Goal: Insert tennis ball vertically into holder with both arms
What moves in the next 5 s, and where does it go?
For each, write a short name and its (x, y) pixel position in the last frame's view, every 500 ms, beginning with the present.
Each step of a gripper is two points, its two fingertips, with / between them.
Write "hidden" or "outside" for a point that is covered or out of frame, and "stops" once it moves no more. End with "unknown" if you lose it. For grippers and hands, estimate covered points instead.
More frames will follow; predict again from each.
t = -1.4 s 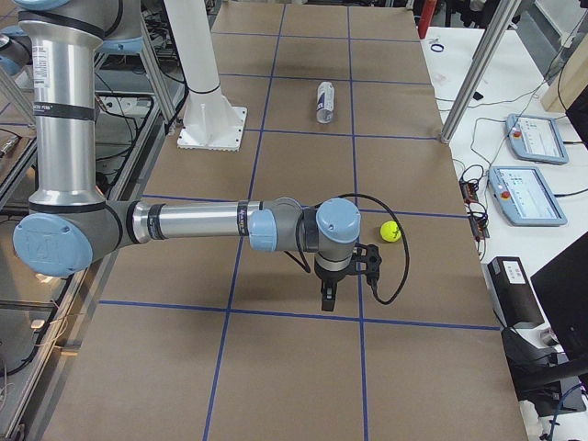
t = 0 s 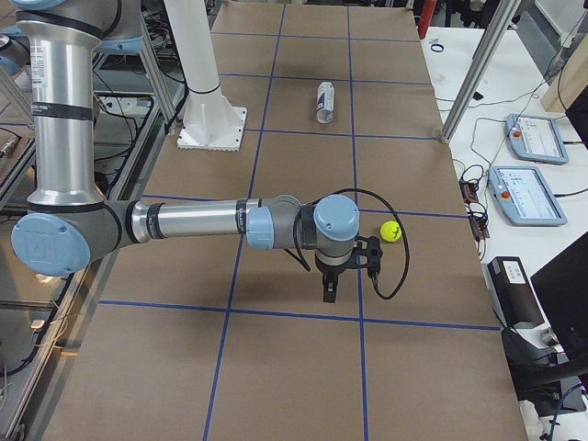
robot's left gripper: outside outside/(362, 6) (368, 33)/(355, 39) (349, 70)/(330, 74) (339, 88)/(319, 92) (333, 102)/(313, 105) (335, 106)/(316, 109) (333, 111)/(314, 114) stops

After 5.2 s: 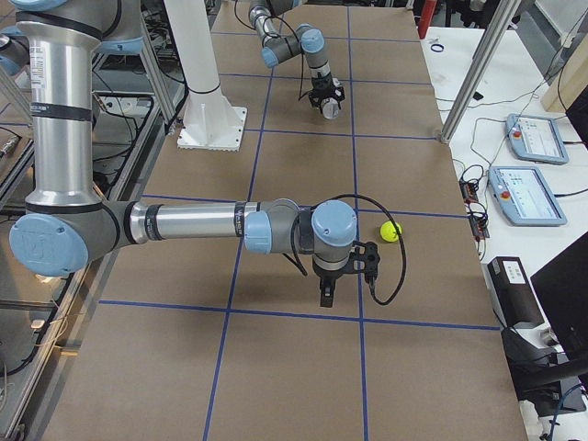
clear tennis ball can: (329, 102) (335, 96) (342, 89) (349, 87) (357, 86) (357, 88) (357, 90) (353, 95) (349, 100) stops
robot's left gripper: (338, 108)/(322, 112) (345, 92)/(329, 101) (355, 78)/(340, 88) (367, 57)/(355, 66) (371, 61)/(361, 69) (372, 67)/(362, 75) (370, 70)/(361, 78) (364, 70)/(356, 77) (358, 76)/(350, 82) (357, 79)/(349, 86) (355, 83)/(347, 89)

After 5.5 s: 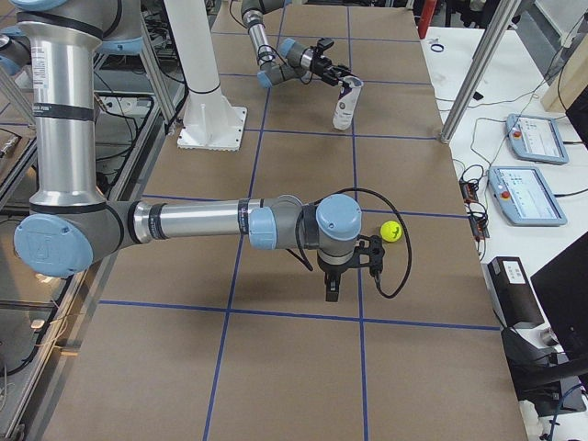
robot's left gripper: (356, 79)/(348, 86) (355, 82)/(347, 89) (355, 81)/(345, 89) (356, 69)/(345, 76) (360, 49)/(348, 57) (344, 64)/(333, 72) (338, 78)/(327, 85) (333, 87)/(323, 95) stops
robot's right gripper: (332, 261)/(332, 294) (332, 262)/(331, 294) (332, 262)/(331, 294) (333, 261)/(332, 293) (338, 251)/(339, 283) (336, 250)/(337, 282) (337, 241)/(335, 272) (340, 211)/(339, 238) (326, 198)/(325, 222) (315, 206)/(315, 228) (310, 216)/(311, 237)

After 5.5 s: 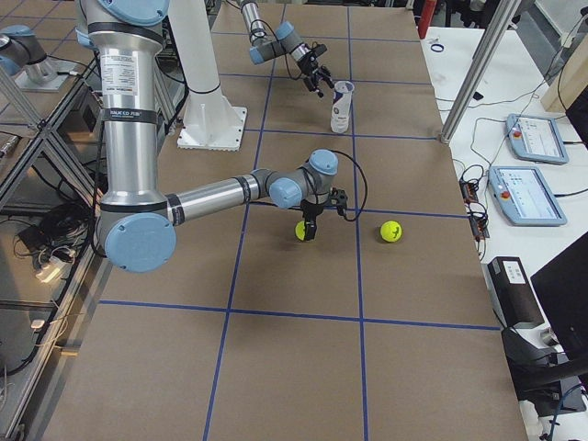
yellow tennis ball: (306, 231) (314, 214) (322, 197) (330, 176) (336, 153) (339, 135) (343, 116) (343, 104) (343, 92) (345, 83) (349, 76)
robot's left gripper: (332, 88)/(322, 96) (332, 88)/(322, 96) (332, 89)/(322, 98) (334, 95)/(325, 104) (336, 100)/(326, 109) (336, 103)/(327, 113) (337, 105)/(328, 115) (340, 104)/(331, 114) (343, 104)/(334, 115) (345, 109)/(336, 120) (346, 110)/(337, 120)
robot's right gripper: (306, 219)/(307, 239) (305, 222)/(306, 237) (317, 195)/(318, 211) (329, 169)/(331, 185) (337, 144)/(338, 160) (339, 130)/(341, 146) (343, 107)/(343, 124) (344, 96)/(344, 112) (341, 83)/(342, 100) (343, 74)/(344, 90) (345, 64)/(345, 79)

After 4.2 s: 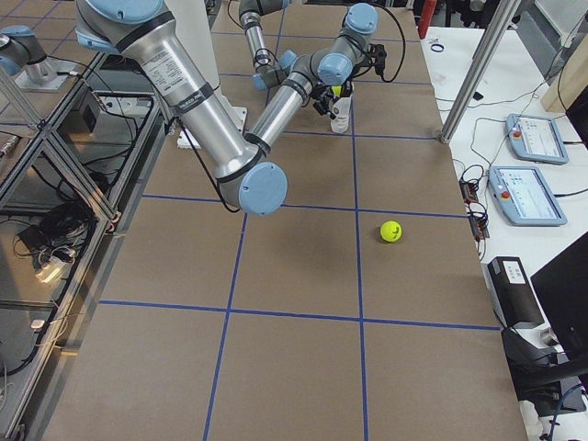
yellow tennis ball: (343, 88) (346, 81) (350, 73) (351, 70) (350, 74) (349, 83) (347, 94) (345, 106) (345, 114) (345, 122) hidden
robot's right gripper: (342, 80)/(342, 97) (344, 69)/(344, 85) (347, 63)/(347, 78) (352, 65)/(352, 79) (349, 69)/(350, 83) (349, 70)/(349, 84) (348, 72)/(348, 86) (349, 68)/(350, 87) (359, 69)/(359, 89) (389, 112)/(394, 131) (407, 167)/(418, 186)

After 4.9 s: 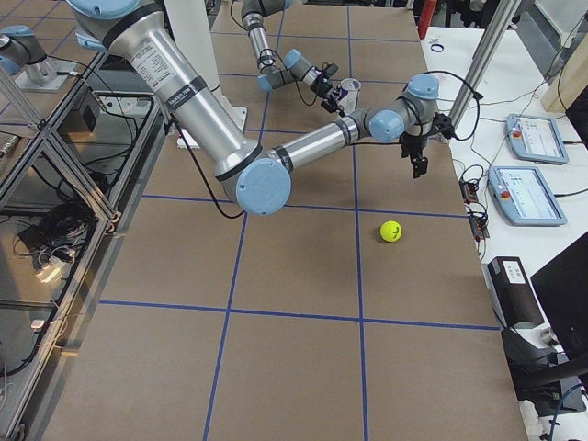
yellow tennis ball: (390, 232) (390, 232) (390, 232) (391, 232) (391, 232) (392, 233) (397, 229) (410, 205) (413, 165) (391, 133) (369, 101)
robot's right gripper: (404, 156)/(415, 174) (409, 185)/(422, 204) (406, 199)/(420, 219) (397, 210)/(410, 229) (387, 217)/(400, 236) (384, 225)/(396, 243) (388, 225)/(397, 238) (403, 202)/(411, 215) (407, 159)/(412, 173) (387, 115)/(390, 130) (363, 77)/(365, 91)

